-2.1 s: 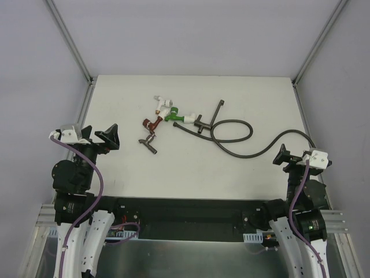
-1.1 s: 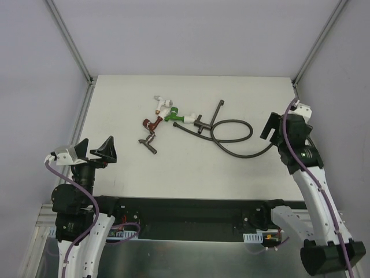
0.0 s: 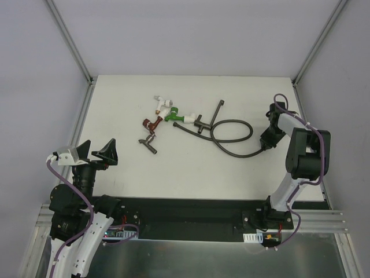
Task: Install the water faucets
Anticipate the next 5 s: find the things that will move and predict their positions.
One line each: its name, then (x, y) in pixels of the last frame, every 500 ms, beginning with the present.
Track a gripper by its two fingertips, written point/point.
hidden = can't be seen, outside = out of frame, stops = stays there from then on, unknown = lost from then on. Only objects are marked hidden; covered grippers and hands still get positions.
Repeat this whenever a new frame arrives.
dark gray flexible hose: (249, 141) (234, 142) (217, 143) (211, 145) (211, 145) (211, 145) (211, 146) (210, 146) (209, 145) (208, 148) (207, 150)
robot's left gripper: (89, 139)/(112, 138) (89, 139)/(112, 138) (89, 139)/(112, 138) (89, 139)/(111, 138) (88, 139)/(111, 137) (90, 138)/(113, 135) (99, 135)/(121, 134) (130, 123)/(148, 125) (179, 127)/(190, 132) (206, 125)/(215, 132) (215, 130)/(216, 130)
robot's right gripper: (264, 147)/(265, 148) (248, 143)/(249, 143) (212, 162)/(212, 162) (216, 149)/(232, 152) (237, 113)/(247, 119) (238, 115)/(242, 118) (236, 117)/(236, 118) (224, 103)/(225, 103) (212, 116)/(212, 116) (215, 120)/(216, 120) (214, 124)/(214, 124)

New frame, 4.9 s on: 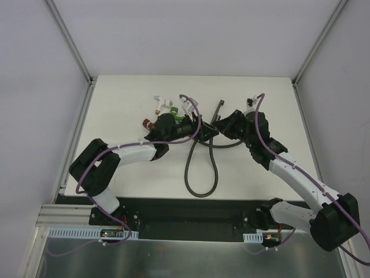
dark metal faucet with lever handle: hidden hidden hidden hidden hidden hidden (149, 142) (149, 142) (149, 142) (148, 139) (148, 133)
robot's left gripper: (213, 127)/(218, 131) (212, 138)/(212, 138) (210, 139)/(210, 139) (210, 139)/(210, 139) (211, 137)/(212, 137) (201, 137)/(211, 141) (166, 123)/(183, 129) (142, 134)/(161, 132) (140, 146)/(154, 139) (143, 146)/(152, 142) (148, 144)/(150, 143)
robot's right gripper: (214, 123)/(214, 124) (210, 122)/(217, 128) (209, 124)/(214, 129) (210, 127)/(212, 129) (214, 125)/(216, 127) (220, 117)/(222, 117) (209, 114)/(211, 111) (205, 129)/(206, 126) (209, 134)/(211, 131) stops

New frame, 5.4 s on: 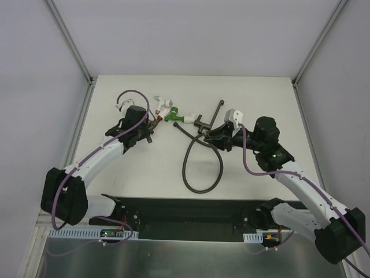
dark gray flexible hose: (208, 152) (204, 151) (201, 147) (201, 147) (201, 147) stops
dark metal faucet with lever handle: (148, 128) (148, 99) (162, 90) (170, 88) (182, 100) (186, 101) (190, 103) (193, 104) (195, 106) (197, 108) (199, 107)
robot's left gripper: (146, 131)/(146, 131) (146, 95)/(146, 95) (160, 89)/(161, 89) (172, 86)/(172, 86) (183, 98)/(183, 98) (187, 99)/(188, 100) (188, 100)/(189, 100) (192, 101)/(193, 102) (193, 102)/(194, 103) (195, 104)/(196, 105) (198, 105)/(199, 106)
robot's right gripper: (204, 138)/(205, 135) (188, 139)/(189, 135) (174, 125)/(175, 121) (178, 122)/(178, 118) (182, 117)/(183, 113) (188, 118)/(189, 114) (188, 120)/(188, 116) (188, 120)/(189, 116) (190, 121)/(191, 117) (192, 123)/(193, 119) (194, 124)/(195, 120)

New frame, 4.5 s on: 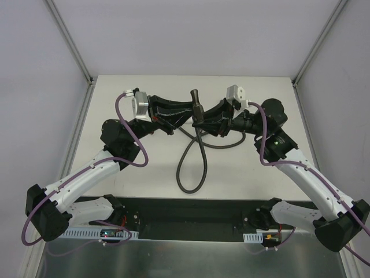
dark metal faucet with lever handle: (197, 108) (199, 107) (201, 107) (204, 106) (206, 105) (208, 104) stops
robot's left gripper: (196, 104)/(196, 105) (198, 105)/(199, 106) (198, 103)/(198, 104) (202, 104)/(202, 105) stops
robot's right gripper: (192, 123)/(193, 119) (194, 124)/(195, 120) (196, 122)/(197, 118) stops

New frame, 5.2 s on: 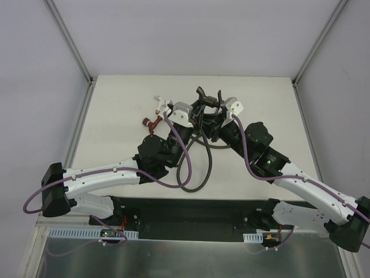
robot's left gripper: (202, 102)/(203, 103) (202, 102)/(203, 102) (197, 103)/(210, 109) (174, 97)/(190, 109) (182, 95)/(192, 117) (195, 95)/(195, 116) (199, 99)/(196, 116) (199, 108)/(199, 110) (202, 111)/(202, 113) (202, 109)/(203, 111) (203, 110)/(205, 111)
robot's right gripper: (197, 117)/(200, 115) (197, 116)/(200, 114) (200, 110)/(203, 108) (197, 113)/(199, 110) (193, 117)/(196, 114) (191, 121)/(193, 118) (190, 123)/(192, 120) (190, 122)/(192, 119) (190, 123)/(192, 120) (193, 121)/(195, 118) (195, 121)/(198, 119)

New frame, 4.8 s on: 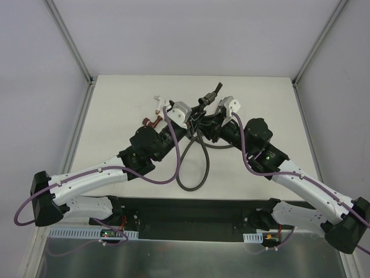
dark metal faucet with lever handle: (208, 99) (209, 100) (209, 100) (207, 101) (206, 101) (205, 101) (202, 102) (196, 106) (195, 105) (192, 102) (184, 98)
robot's left gripper: (202, 109)/(204, 110) (203, 110)/(205, 111) (203, 110)/(205, 112) (201, 111)/(203, 112) (196, 110)/(203, 115) (185, 107)/(201, 119) (170, 103)/(184, 122) (185, 106)/(193, 127) (193, 108)/(197, 124) (193, 112)/(194, 113) (187, 109)/(188, 111)
robot's right gripper: (194, 121)/(197, 118) (196, 121)/(199, 119) (196, 122)/(199, 119) (195, 123)/(198, 120) (195, 121)/(198, 119) (194, 122)/(196, 119) (189, 125)/(191, 121) (186, 130)/(187, 127) stops

